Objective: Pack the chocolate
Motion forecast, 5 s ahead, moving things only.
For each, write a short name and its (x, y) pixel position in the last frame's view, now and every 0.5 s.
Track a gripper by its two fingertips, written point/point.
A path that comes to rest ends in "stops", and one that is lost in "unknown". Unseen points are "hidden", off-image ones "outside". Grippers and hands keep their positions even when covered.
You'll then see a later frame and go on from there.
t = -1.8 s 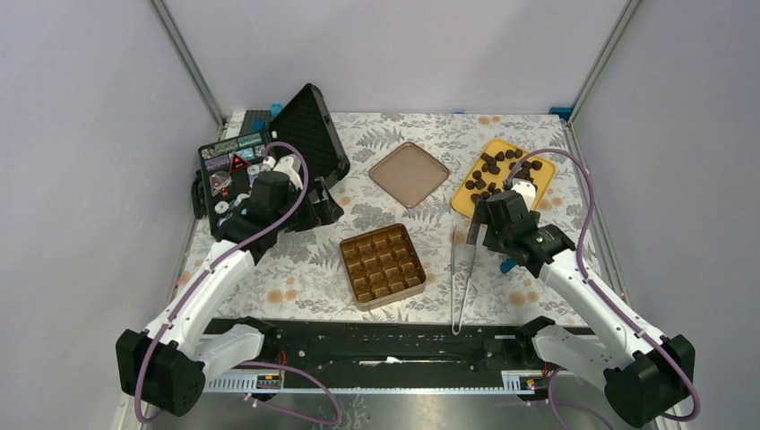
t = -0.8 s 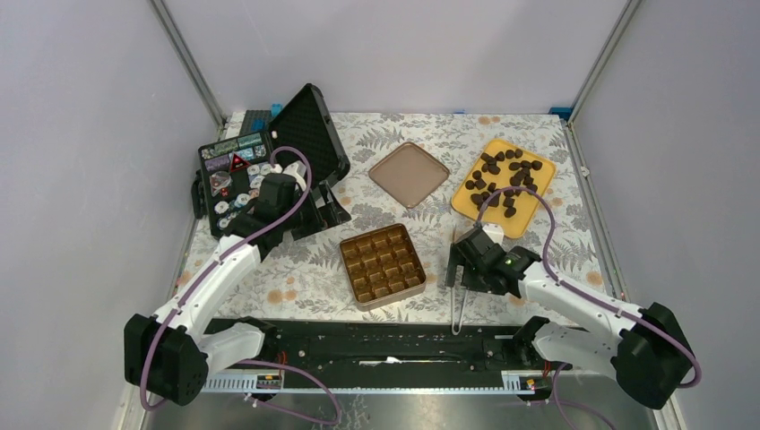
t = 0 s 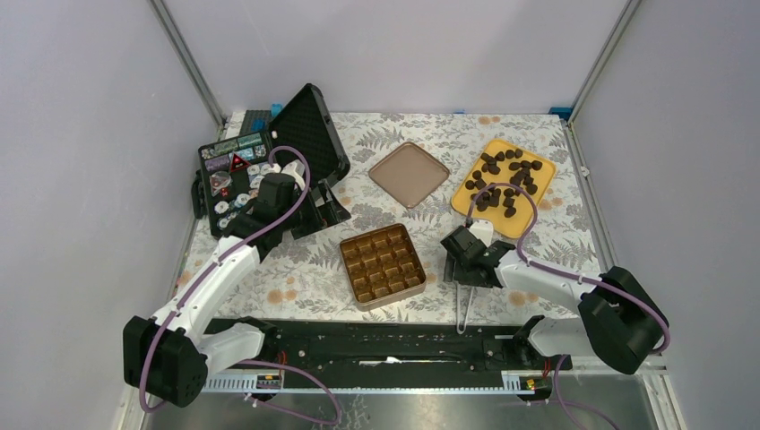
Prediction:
metal tongs: (463, 280) (463, 280) (463, 280) (458, 256) (452, 233) (456, 235) (472, 224) (488, 214) (492, 212) stops
dark chocolate piece: (482, 207) (482, 207) (482, 207) hidden hidden hidden hidden hidden hidden hidden (482, 184)
robot's right gripper: (452, 276)/(477, 279) (449, 280)/(477, 285) (454, 282)/(475, 285) (457, 266)/(460, 266) (443, 248)/(455, 247) (446, 249)/(460, 247) (475, 226)/(489, 226) (483, 231)/(498, 231) (485, 228)/(500, 229) (487, 223)/(498, 225) (493, 224)/(504, 225)

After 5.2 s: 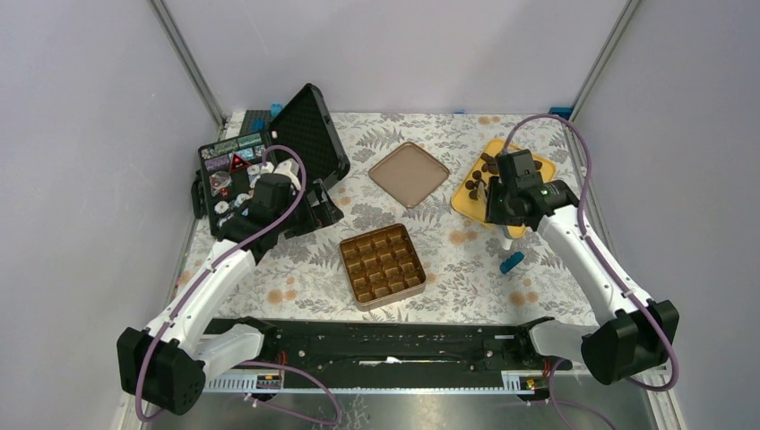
metal tongs: (494, 208) (454, 227) (416, 244) (381, 260) (395, 239) (471, 218) (512, 212) (510, 217) (509, 218) (508, 218) (489, 227)
dark chocolate piece: (482, 184) (434, 202) (391, 223) (350, 244) stops
dark chocolate piece: hidden hidden hidden (509, 211) (509, 211) hidden hidden hidden hidden hidden (477, 201)
robot's left gripper: (311, 224)/(342, 213) (297, 205)/(330, 194) (284, 211)/(318, 199) (281, 213)/(315, 202) (279, 214)/(314, 203) (284, 213)/(318, 201) (291, 211)/(324, 201) stops
robot's right gripper: (487, 218)/(498, 219) (415, 249)/(426, 244) (378, 265)/(387, 259) (372, 268)/(385, 260) (379, 254)/(384, 251) (487, 208)/(493, 209) (503, 223)/(516, 227) (501, 228)/(515, 232) (502, 231)/(517, 235) (506, 231)/(515, 234) (481, 219)/(490, 220)

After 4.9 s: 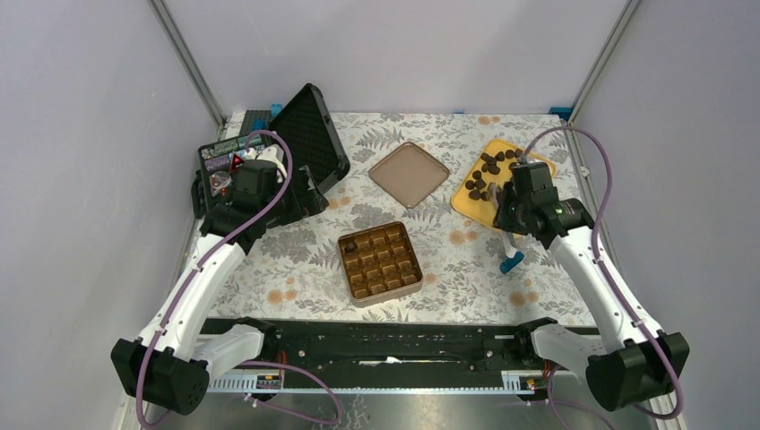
metal tongs: (503, 220) (423, 260) (402, 269) (401, 271) (404, 264) (447, 236) (505, 222) (517, 218) (513, 215) stops
dark chocolate piece: (496, 192) (390, 237) (365, 247) (369, 254) stops
robot's right gripper: (494, 221)/(504, 223) (410, 261)/(418, 257) (397, 275)/(405, 270) (396, 277)/(404, 273) (396, 273)/(404, 268) (423, 241)/(429, 239) (508, 229)/(518, 232) (505, 229)/(521, 234) (502, 226)/(517, 232) (502, 219)/(516, 225) (502, 221)/(513, 225)

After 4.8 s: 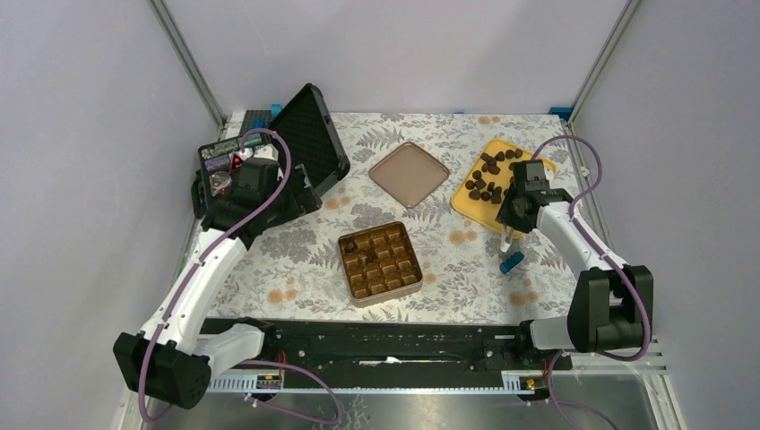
metal tongs: (512, 209) (505, 214) (498, 220) (468, 237) (437, 265) (426, 277) (428, 295) (432, 315) (432, 315) (438, 301) (450, 276)
dark chocolate piece: hidden hidden (481, 190) (439, 209) (400, 245) (390, 261) (390, 266) stops
robot's right gripper: (502, 221)/(513, 225) (506, 219)/(517, 223) (498, 224)/(509, 227) (462, 239)/(473, 239) (425, 277)/(435, 273) (421, 287)/(432, 282) (425, 277)/(428, 276) (421, 282)/(439, 275) (429, 307)/(444, 301) (438, 294)/(438, 294) (461, 261)/(461, 261)

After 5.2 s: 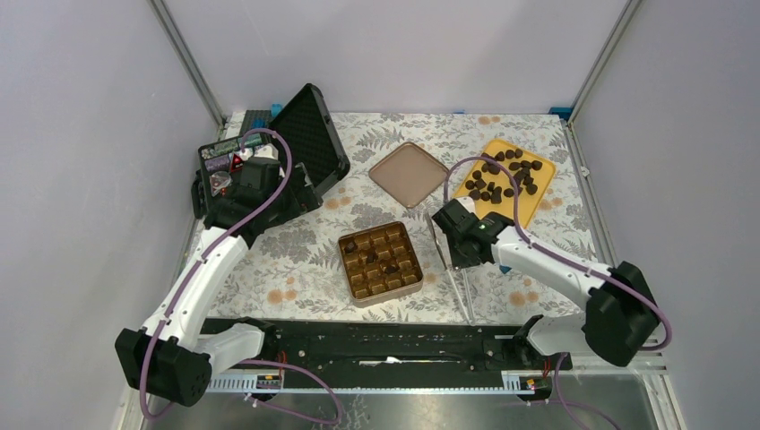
metal tongs: (454, 268) (455, 267) (456, 266) (456, 266) (455, 265) (453, 264) (450, 262) (448, 260) (448, 260) (451, 255) (469, 227)
robot's right gripper: (463, 262)/(463, 262) (446, 249)/(472, 246) (447, 269)/(476, 268) (449, 271)/(469, 270) (444, 267)/(463, 266) (439, 267)/(461, 266) (441, 266)/(459, 266) (443, 265)/(456, 265) (437, 266)/(458, 266) (448, 267)/(448, 267) (453, 240)/(454, 240)

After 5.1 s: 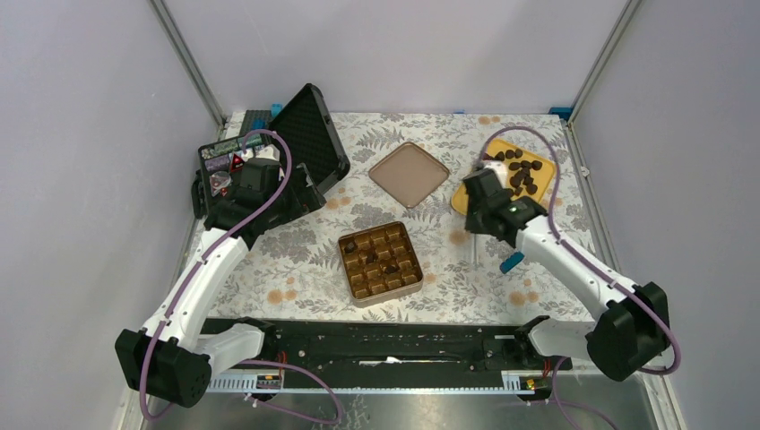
metal tongs: (474, 219) (495, 222) (504, 218) (506, 210) (503, 216) (491, 231) (478, 246) (465, 261) (461, 272) (457, 282) (454, 282)
dark chocolate piece: hidden hidden hidden hidden hidden hidden hidden (424, 235) (420, 251) (415, 266) (412, 273)
robot's right gripper: (473, 224)/(474, 224) (489, 232)/(497, 233) (491, 229)/(507, 232) (494, 227)/(510, 231) (493, 226)/(508, 229) (495, 221)/(506, 224) (491, 219)/(502, 221) (460, 269)/(470, 267) (457, 295)/(466, 292) (447, 293)/(457, 290) (446, 289)/(453, 287)

